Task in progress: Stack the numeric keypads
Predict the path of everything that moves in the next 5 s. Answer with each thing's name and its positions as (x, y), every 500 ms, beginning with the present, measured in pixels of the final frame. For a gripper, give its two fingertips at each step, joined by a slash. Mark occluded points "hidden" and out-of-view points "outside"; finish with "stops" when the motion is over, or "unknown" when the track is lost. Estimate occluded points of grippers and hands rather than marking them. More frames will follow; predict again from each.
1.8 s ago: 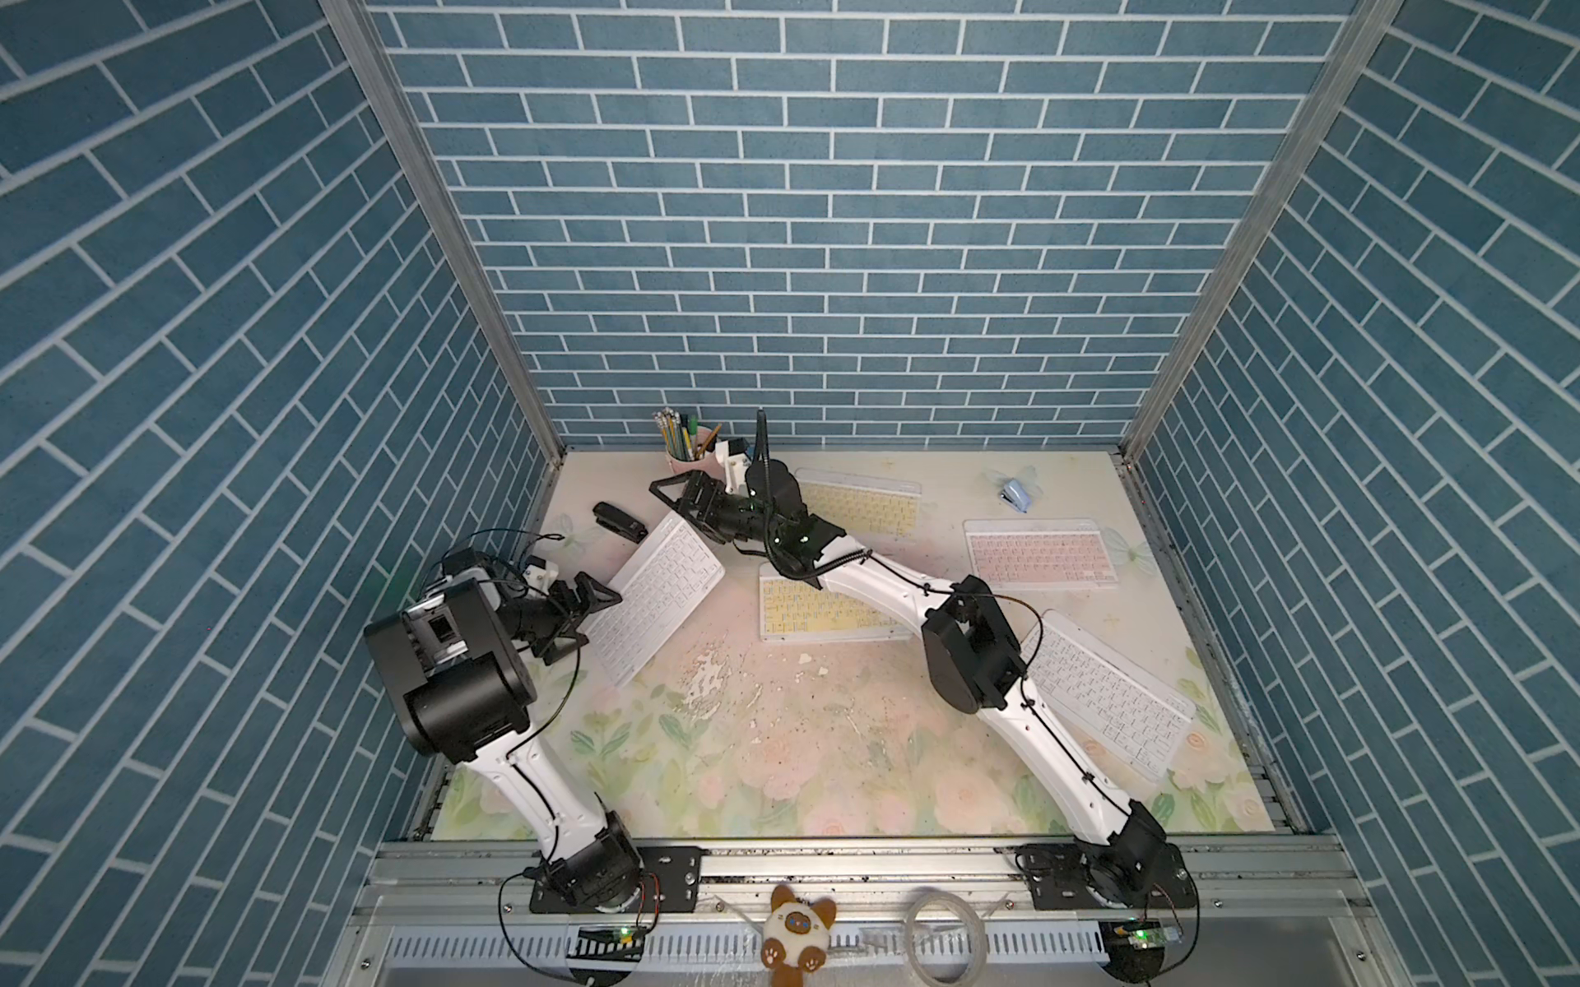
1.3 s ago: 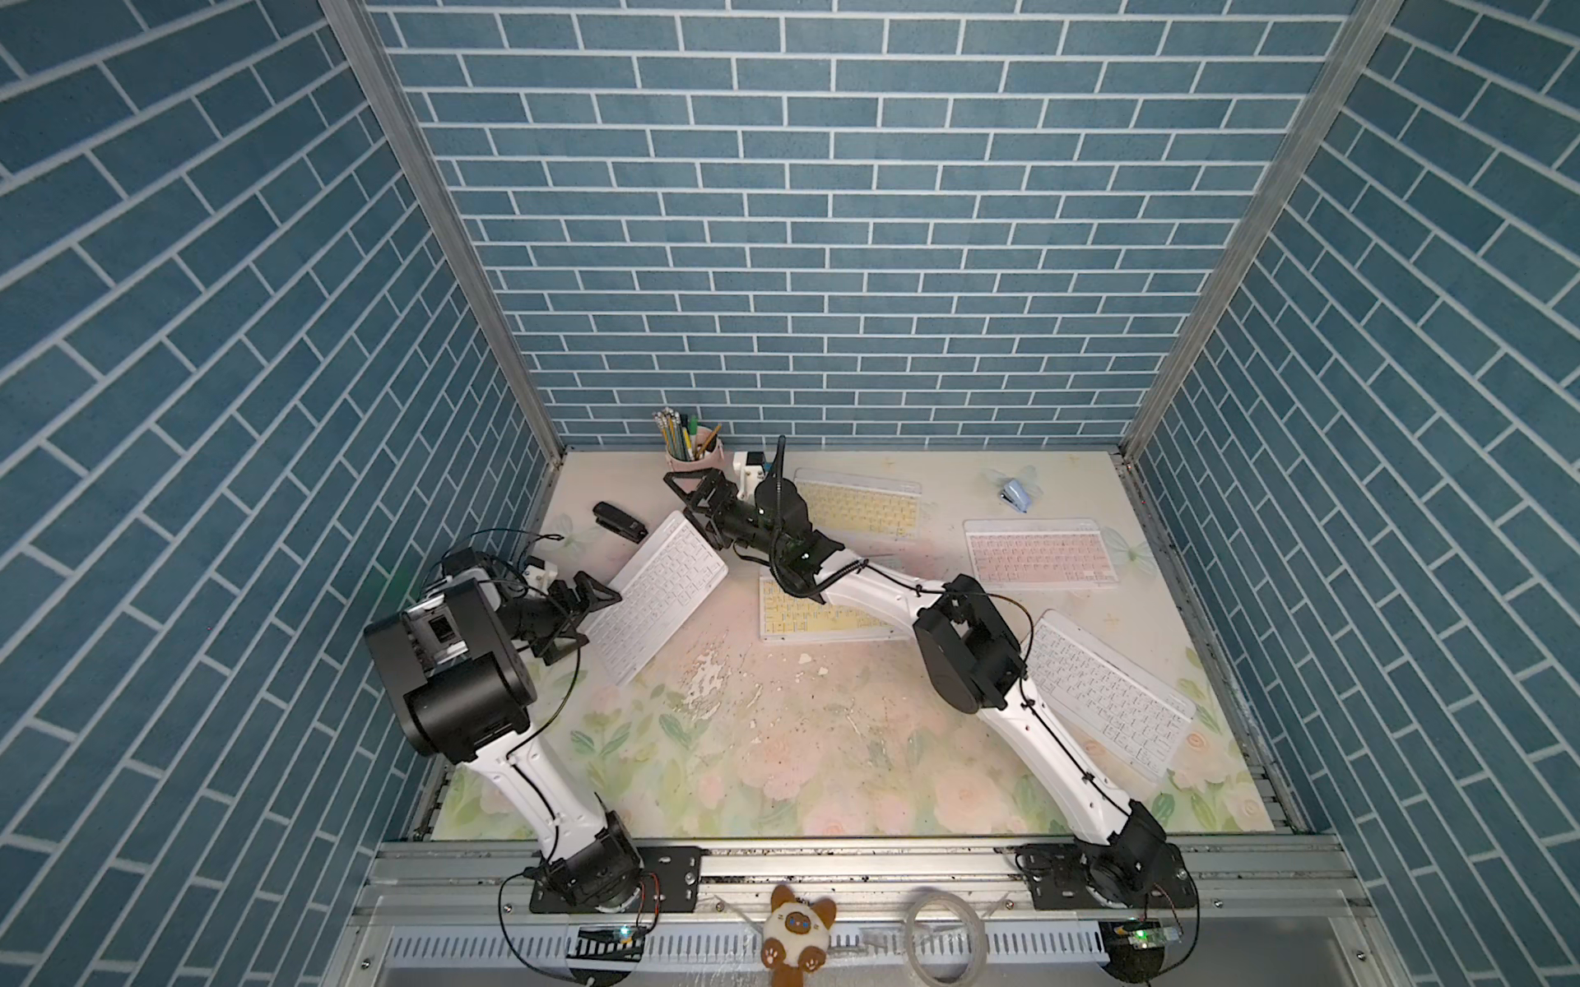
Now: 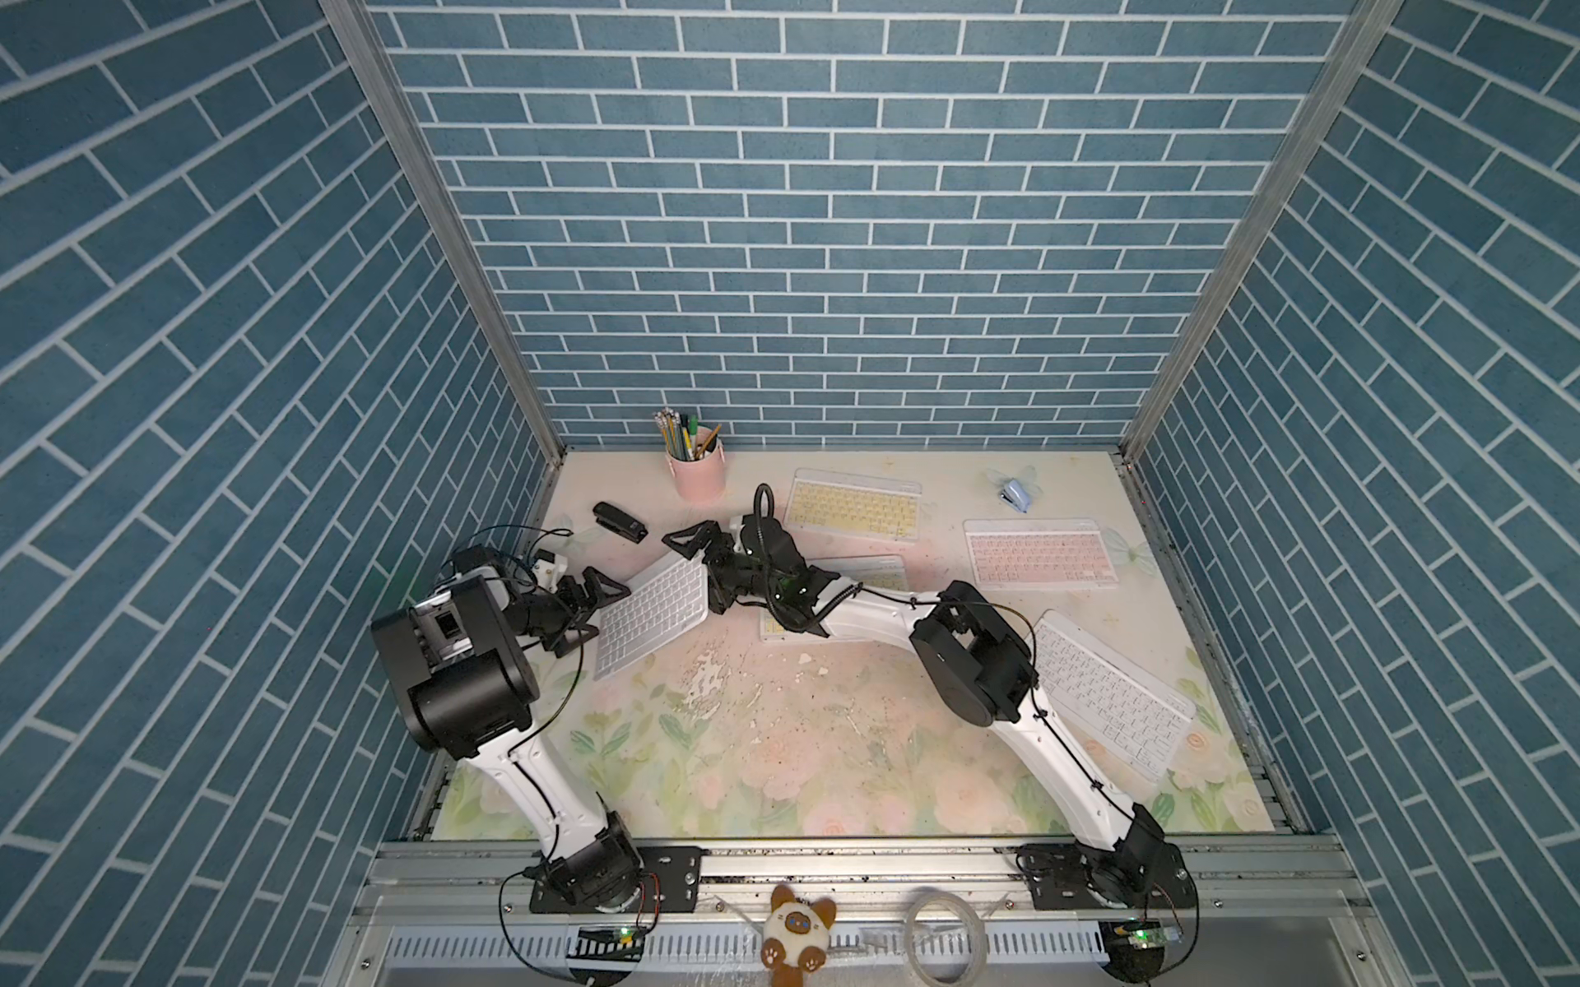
white keyboard: (654, 612) (664, 619) (671, 629) (673, 627) (693, 613) (758, 579) (805, 569) (832, 577) (836, 581) stops
robot's left gripper: (600, 630)/(630, 592) (604, 629)/(634, 592) (606, 629)/(636, 592) (608, 629)/(637, 592) (604, 614)/(635, 578) (605, 544)/(656, 524) (669, 515)/(732, 521) (686, 504)/(751, 517) (693, 493)/(757, 509) (698, 493)/(762, 513) (707, 499)/(769, 521)
robot's right gripper: (662, 540)/(682, 581) (679, 551)/(709, 586) (694, 566)/(727, 595) (709, 585)/(720, 593) (725, 574)/(727, 575) (799, 543)/(801, 544) (866, 535)/(867, 536) (873, 540)/(874, 541) (878, 543)/(879, 544) (877, 546)/(877, 547) (886, 555)/(890, 562)

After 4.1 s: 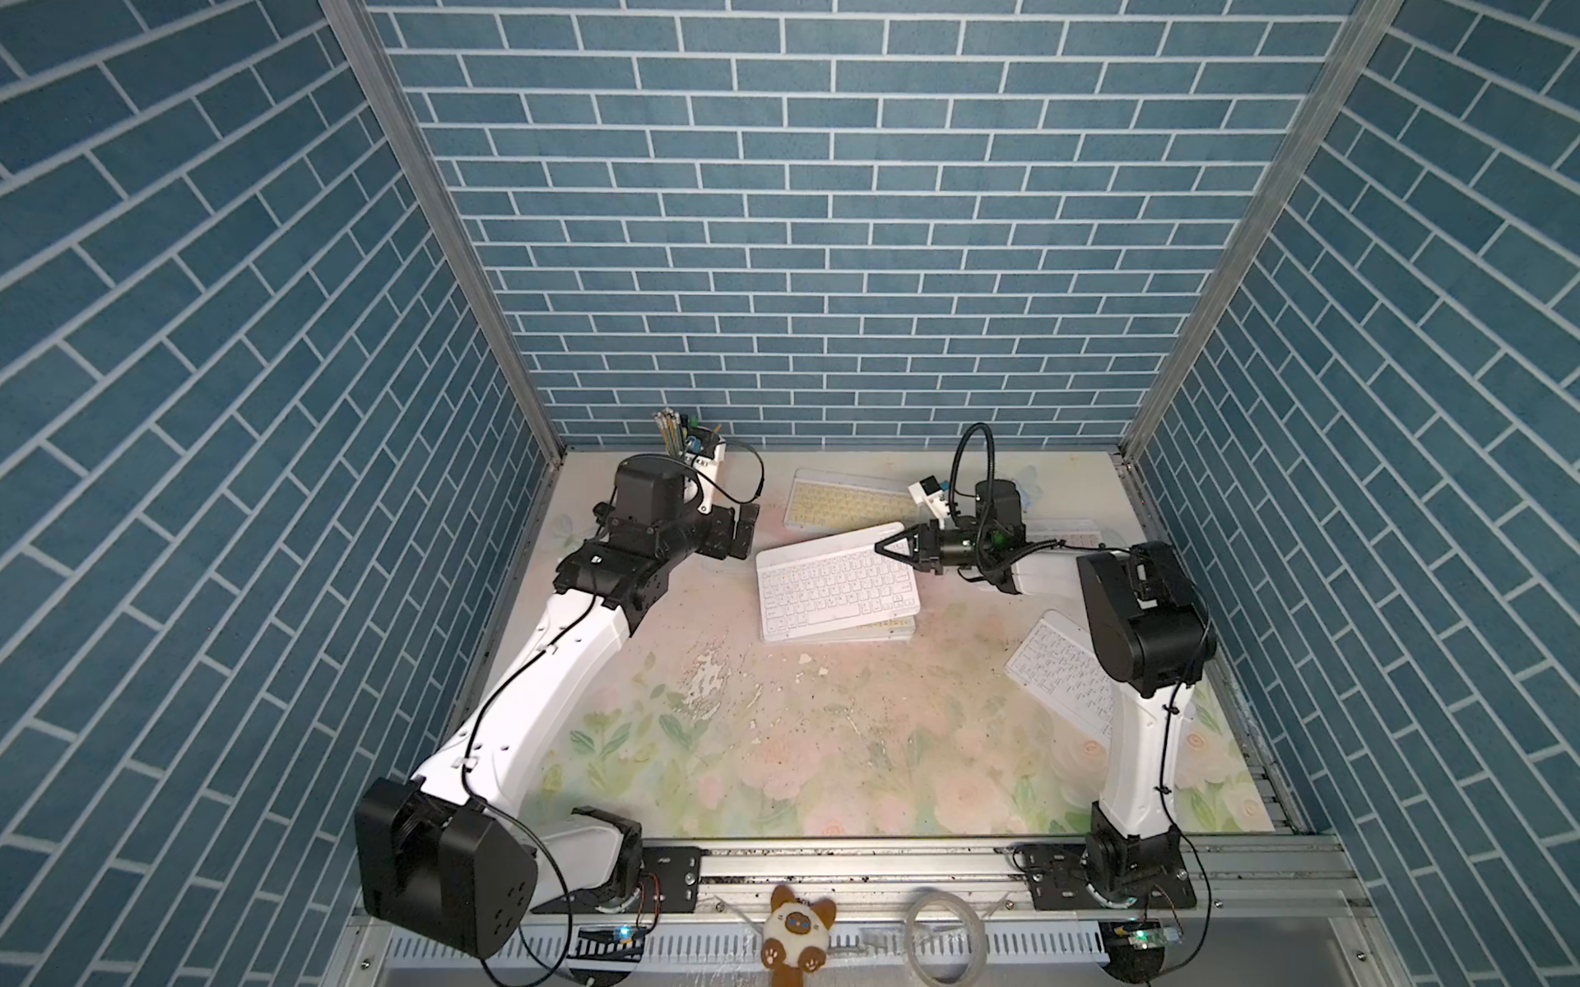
robot's left gripper: (692, 492)/(756, 509) (700, 494)/(763, 514) (708, 500)/(770, 521) (710, 499)/(772, 522) (682, 480)/(750, 495) (701, 512)/(765, 519) (703, 540)/(766, 545) (705, 541)/(767, 547) (749, 523)/(811, 539) (887, 556)/(943, 578) (960, 589)/(1013, 609)
robot's right gripper: (877, 546)/(878, 547) (878, 546)/(879, 549) (887, 562)/(892, 569) (900, 570)/(911, 577) (912, 551)/(951, 563) (882, 574)/(930, 589) (872, 556)/(921, 568) (861, 556)/(912, 566) (933, 550)/(989, 564) (1067, 638)/(1125, 678) (1155, 687)/(1201, 750)

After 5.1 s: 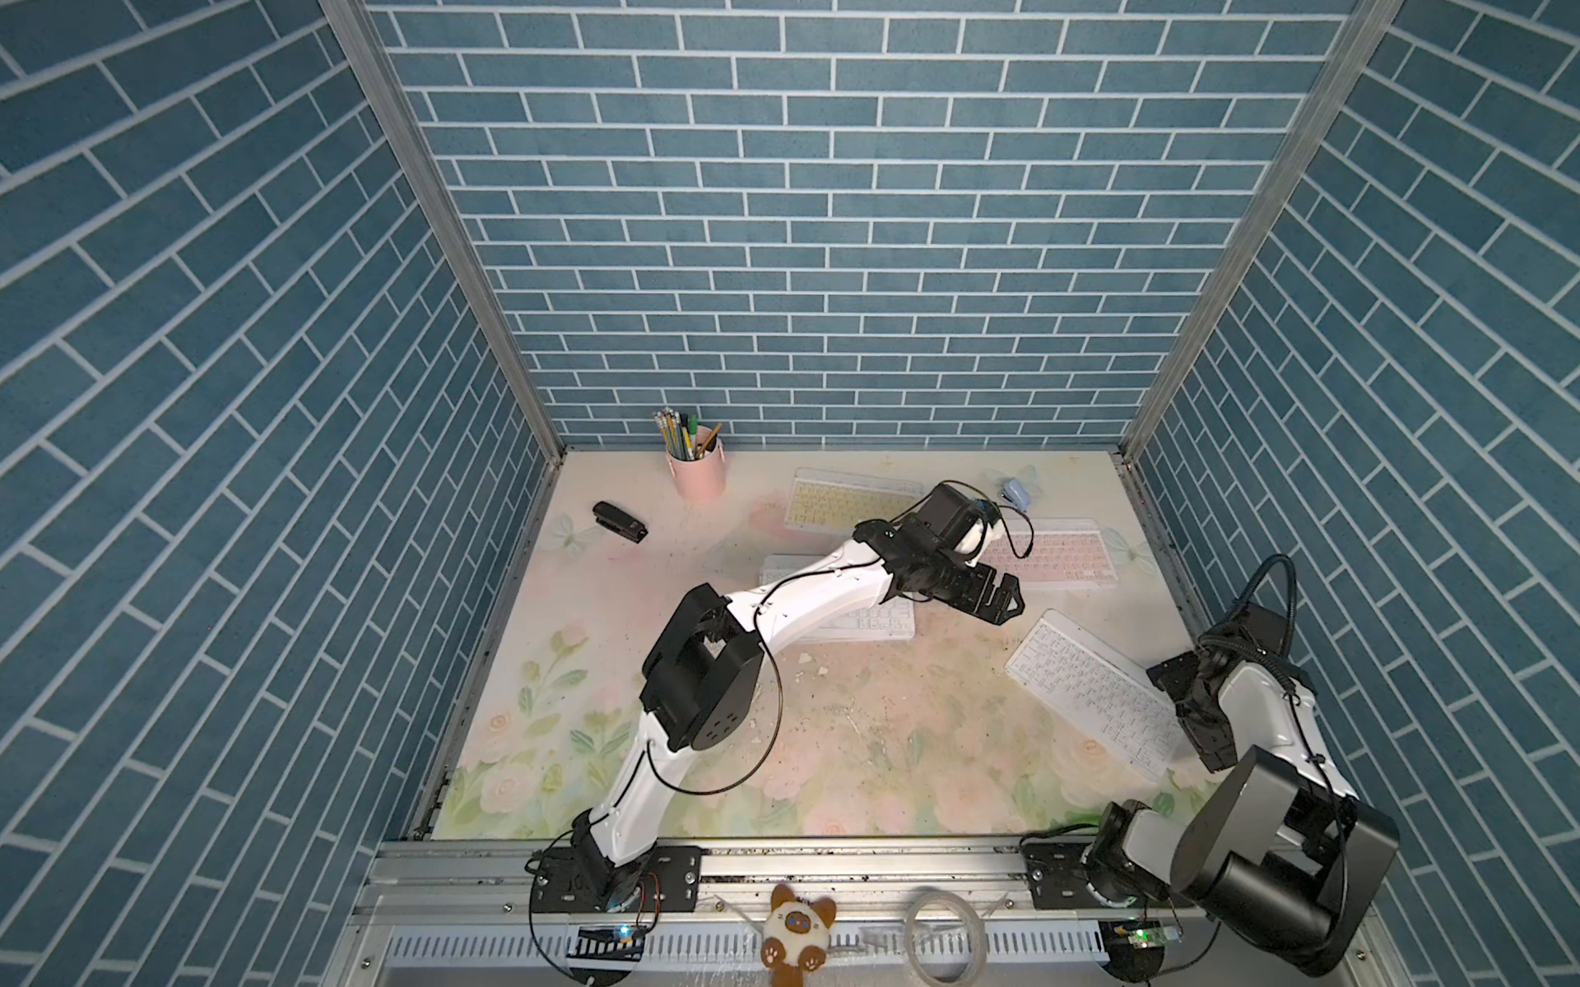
white keyboard: (1101, 691) (1094, 688) (1039, 669) (1032, 669) (1013, 670) (1000, 671) stops
robot's left gripper: (968, 589)/(1021, 608) (969, 588)/(1022, 609) (940, 594)/(992, 611) (920, 626)/(977, 631) (914, 653)/(972, 650) stops
robot's right gripper: (1167, 692)/(1209, 756) (1139, 668)/(1176, 726) (1077, 621)/(1118, 666) (1078, 626)/(1115, 674) (1054, 636)/(1090, 681) (1074, 628)/(1106, 677) (1066, 608)/(1093, 654) stops

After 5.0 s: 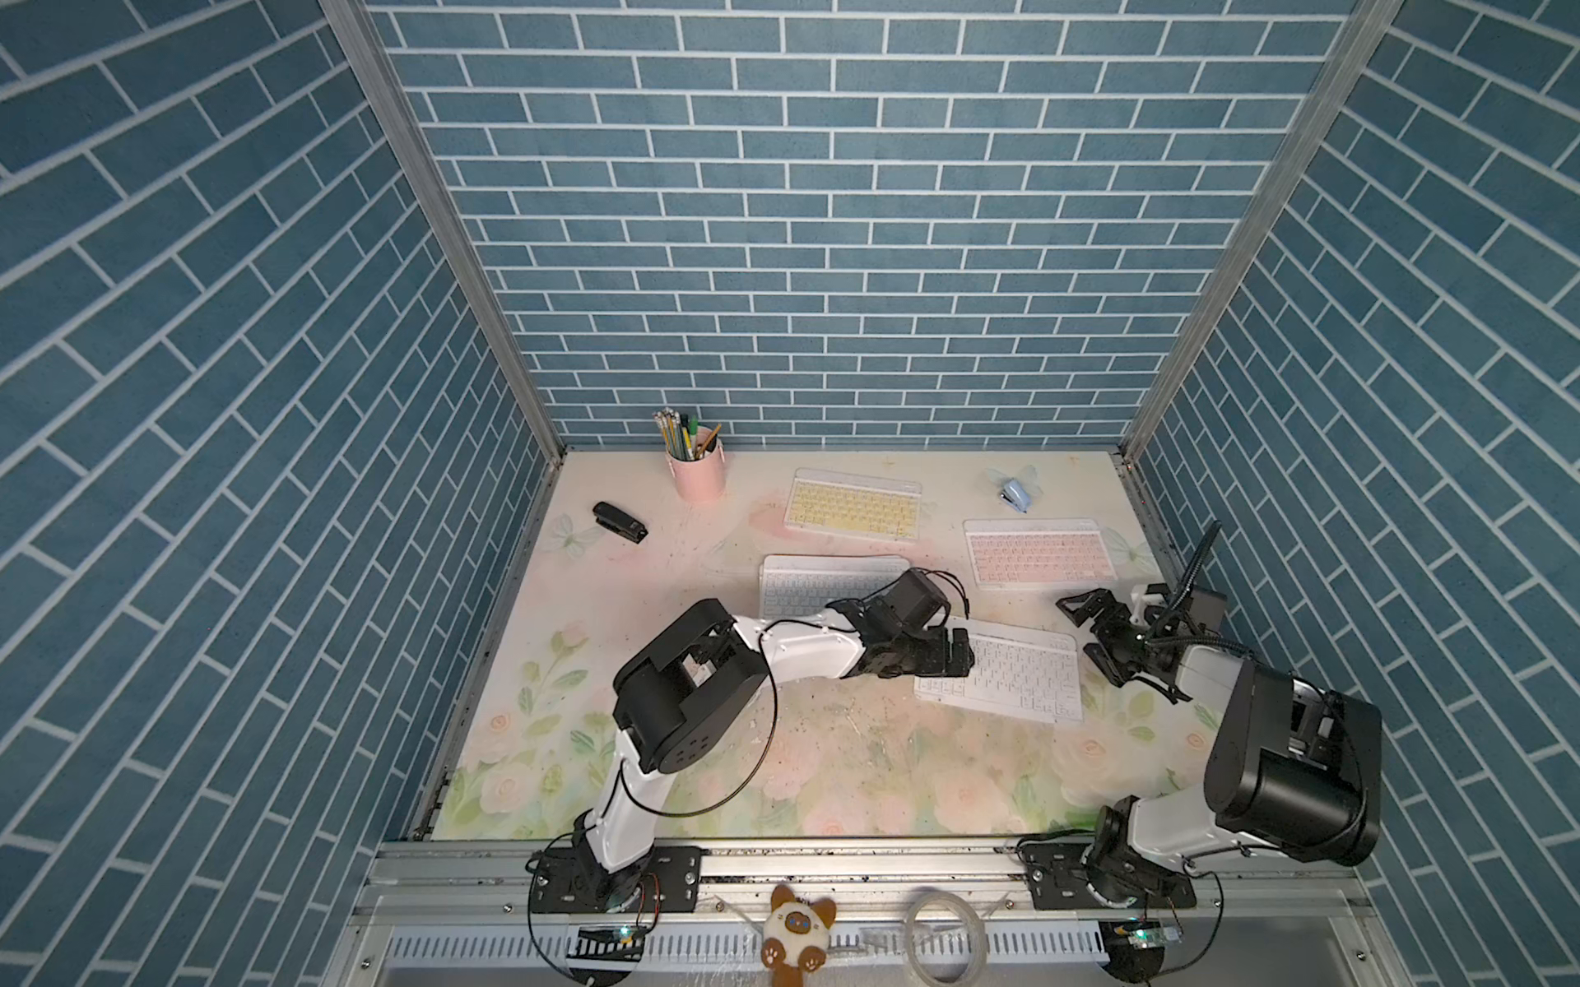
robot's right gripper: (1061, 604)/(1086, 647) (1055, 601)/(1080, 641) (1053, 604)/(1076, 643) (1053, 603)/(1074, 642) (1054, 602)/(1075, 640) (1059, 592)/(1078, 626) (1061, 581)/(1077, 615) (1058, 572)/(1071, 608) (1052, 570)/(1070, 610) (1057, 589)/(1082, 630) (1047, 585)/(1071, 622)

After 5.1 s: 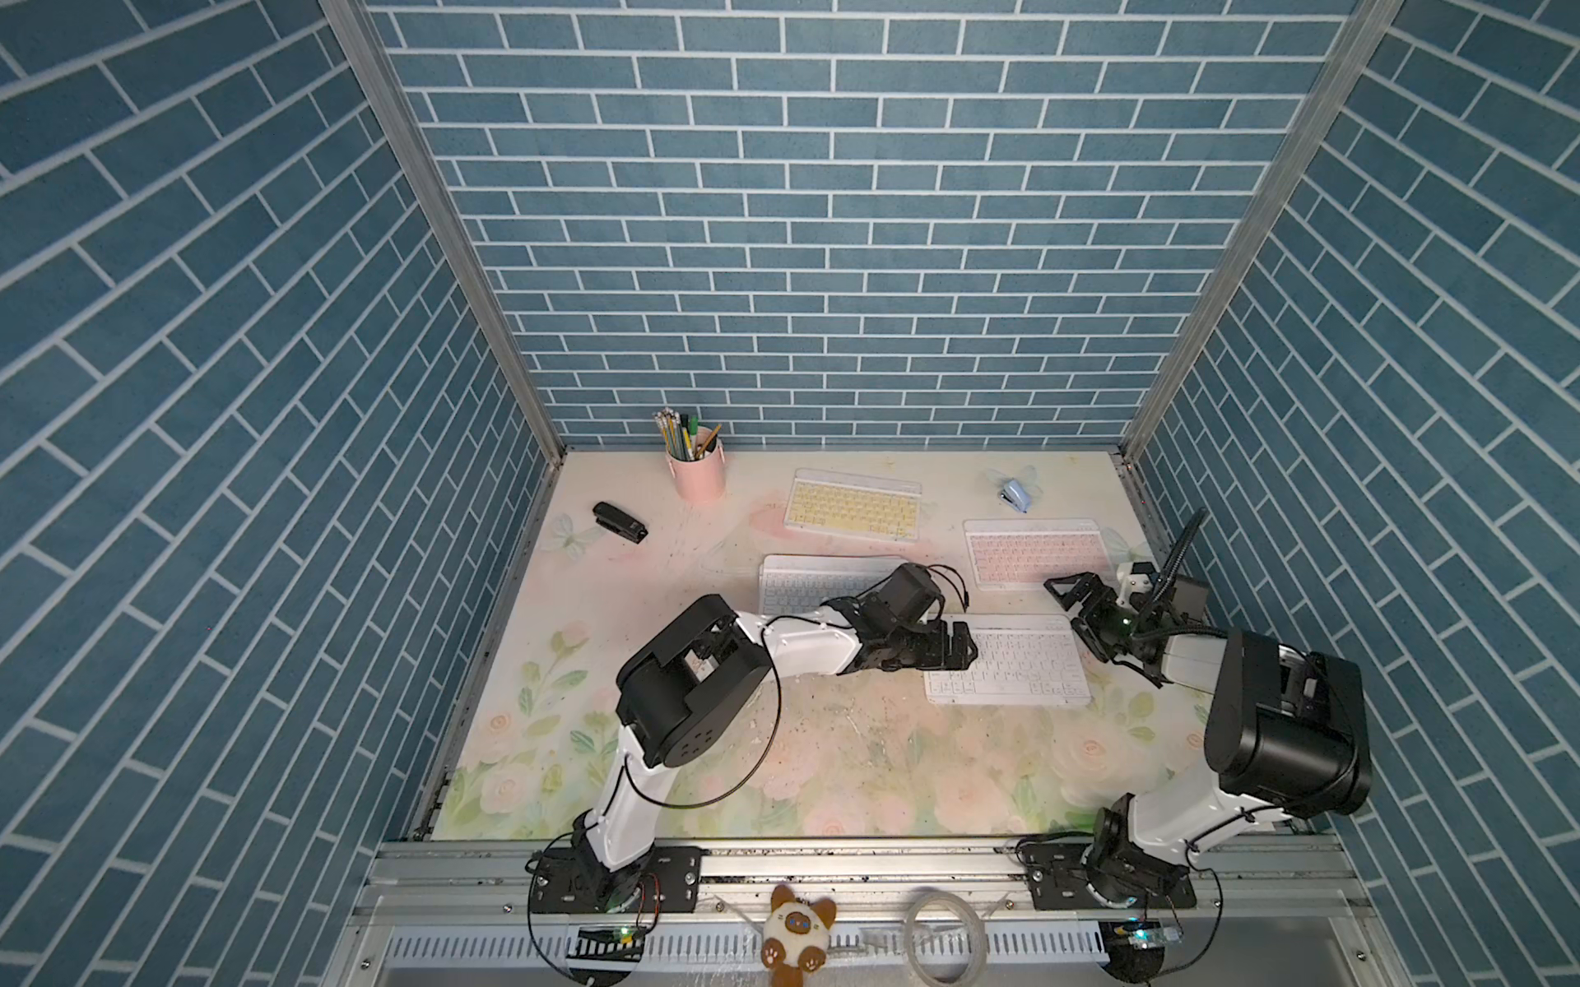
robot's left gripper: (920, 655)/(974, 653) (919, 653)/(972, 651) (916, 652)/(970, 651) (915, 652)/(969, 651) (914, 651)/(968, 650) (914, 651)/(968, 649) (918, 653)/(972, 652) (918, 653)/(971, 652) (893, 658)/(949, 660) (789, 631)/(840, 616) (771, 631)/(819, 611)
robot's right gripper: (1047, 585)/(1070, 622) (1046, 591)/(1070, 626) (1047, 592)/(1071, 626) (1051, 577)/(1073, 607) (1049, 567)/(1068, 595) (1052, 560)/(1066, 590) (1027, 574)/(1039, 612) (1060, 615)/(1086, 663) (1022, 562)/(1059, 598) (881, 572)/(926, 591) (848, 578)/(895, 595)

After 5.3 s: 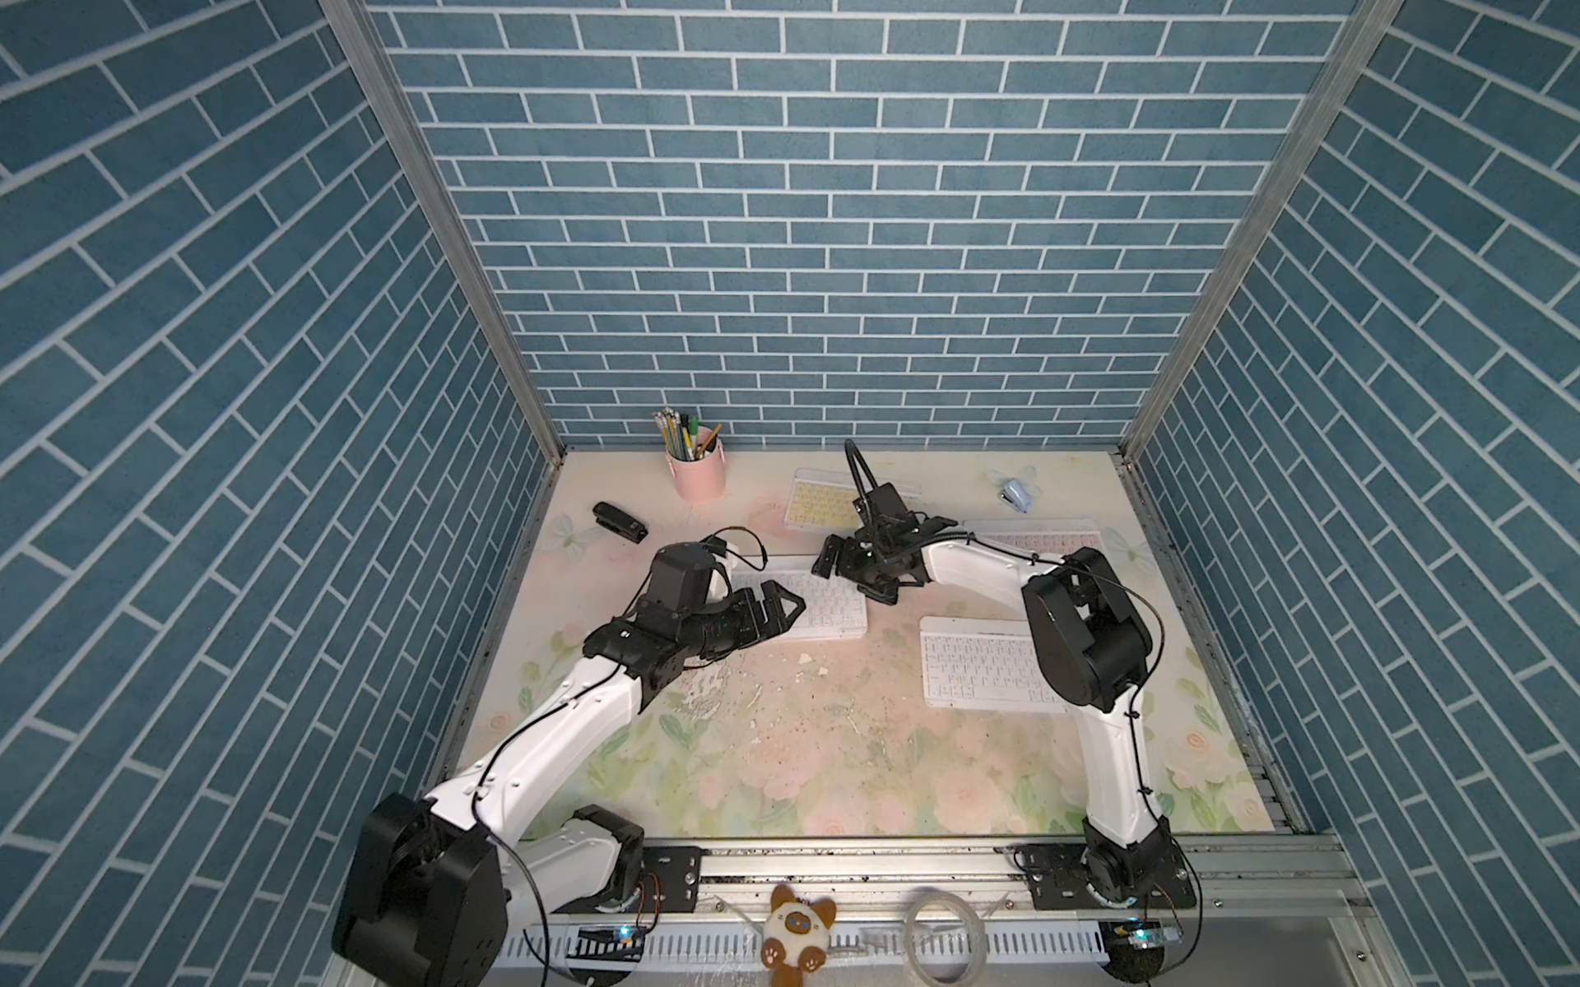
white keyboard: (790, 597) (760, 597) (738, 597) stops
white keyboard: (1005, 666) (1005, 666) (1005, 666) (979, 664) (937, 661) (931, 661) (909, 667) (904, 669) stops
robot's left gripper: (756, 625)/(803, 604) (748, 636)/(796, 616) (854, 655)/(908, 648) (881, 651)/(934, 645) (856, 650)/(909, 642) (827, 664)/(883, 656) (823, 657)/(878, 648) stops
robot's right gripper: (813, 571)/(860, 592) (798, 568)/(842, 591) (1046, 595)/(1091, 638) (1049, 629)/(1091, 674) (977, 616)/(1016, 655) (968, 595)/(1010, 627) (940, 639)/(985, 666) (956, 609)/(993, 640) (947, 605)/(975, 636) (948, 604)/(972, 636) (951, 593)/(970, 623)

